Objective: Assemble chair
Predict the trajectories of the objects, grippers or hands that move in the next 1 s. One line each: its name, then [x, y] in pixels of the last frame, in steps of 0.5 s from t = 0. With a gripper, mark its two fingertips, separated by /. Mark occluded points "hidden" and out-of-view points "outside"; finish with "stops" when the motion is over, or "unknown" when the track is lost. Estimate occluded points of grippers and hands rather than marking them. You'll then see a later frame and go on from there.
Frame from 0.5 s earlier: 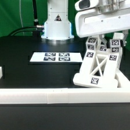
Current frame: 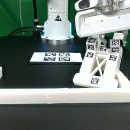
white chair assembly: [101, 62] [103, 61] [105, 61]
gripper: [110, 48]/[120, 47] [111, 47]/[120, 47] [108, 47]/[122, 47]

